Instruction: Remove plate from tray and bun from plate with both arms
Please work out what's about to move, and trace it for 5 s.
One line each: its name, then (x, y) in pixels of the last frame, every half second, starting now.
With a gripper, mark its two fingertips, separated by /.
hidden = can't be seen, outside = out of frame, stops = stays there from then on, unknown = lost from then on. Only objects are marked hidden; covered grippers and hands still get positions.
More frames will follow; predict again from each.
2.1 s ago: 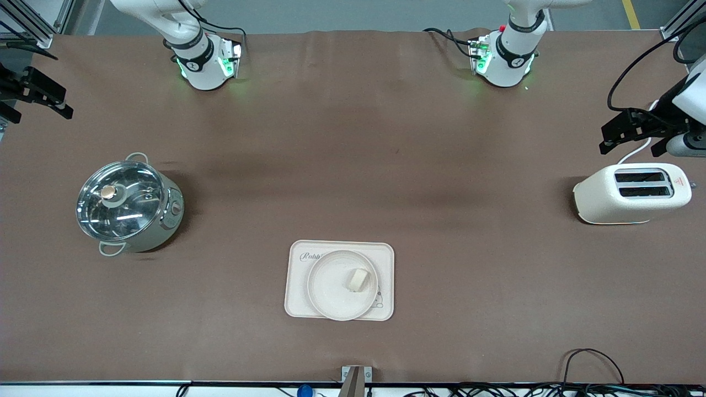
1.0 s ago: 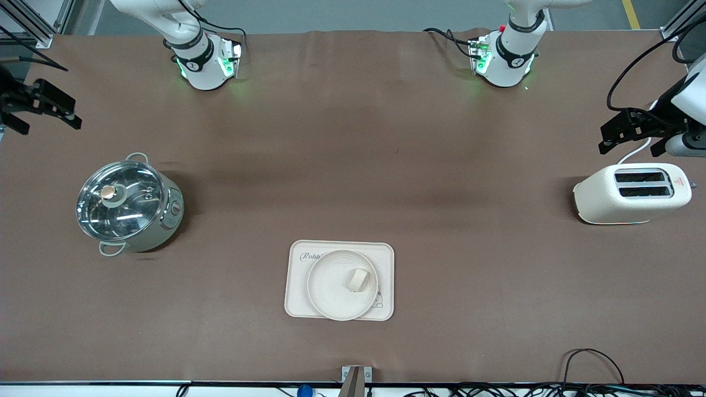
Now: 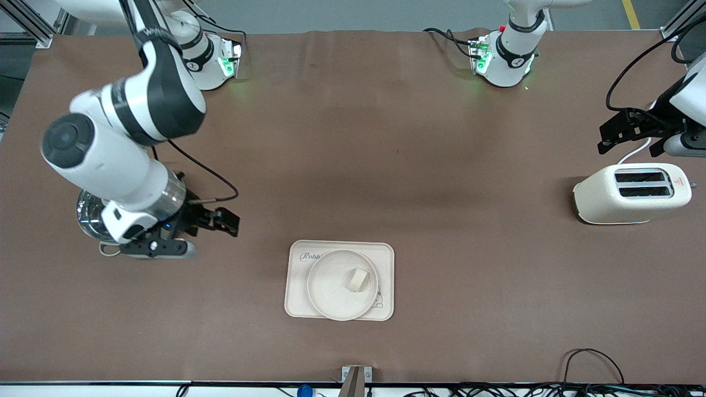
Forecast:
round white plate: (342, 286) (342, 286) (342, 286) (342, 286) (342, 286) (345, 284) (345, 280) (343, 276) (345, 252) (351, 214) (353, 201)
small white bun: (357, 280) (357, 280) (357, 280) (357, 280) (357, 280) (360, 279) (361, 275) (359, 270) (359, 246) (362, 207) (365, 195)
robot's right gripper: (197, 232)/(235, 233) (256, 274)/(286, 274) (291, 284)/(310, 284) (299, 281)/(315, 280) (305, 282)/(313, 281) (311, 280)/(313, 280) (311, 280)/(312, 280) (307, 282)/(308, 282) (304, 258)/(305, 258) (314, 218)/(315, 218) (320, 207)/(321, 206)

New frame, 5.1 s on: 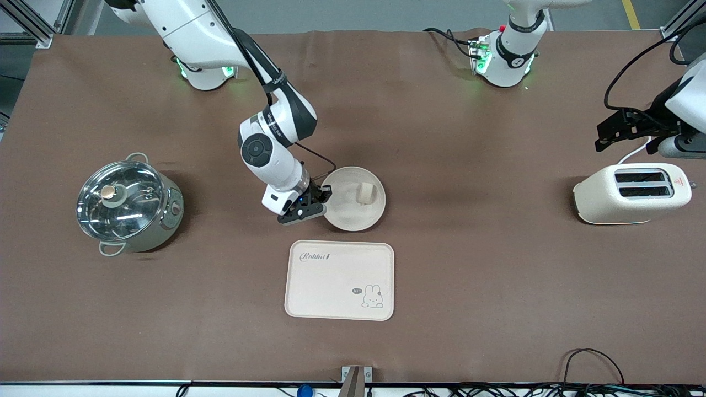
robot's left gripper: (599, 148)/(646, 150) (599, 147)/(645, 149) (598, 147)/(645, 149) (563, 144)/(605, 147) (412, 182)/(448, 176) (343, 195)/(372, 188) (342, 196)/(369, 190) (343, 196)/(365, 191) (351, 197)/(356, 196) (411, 216)/(415, 216) (492, 235)/(495, 235)
robot's right gripper: (320, 207)/(321, 206) (318, 208)/(319, 207) (311, 213)/(327, 208) (253, 217)/(285, 210) (152, 190)/(190, 187) (54, 166)/(97, 164) (30, 158)/(75, 156) (27, 157)/(74, 155) (14, 154)/(63, 153) (16, 151)/(67, 149) (24, 149)/(75, 146)

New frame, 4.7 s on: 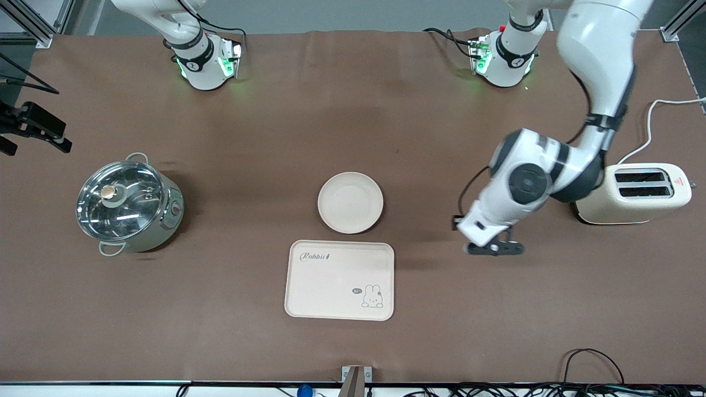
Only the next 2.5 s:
robot's left gripper: (466, 229)/(470, 229) (498, 236)/(501, 237) (486, 238)/(509, 241) (506, 249)/(538, 253) (562, 228)/(607, 230) (581, 164)/(629, 165)

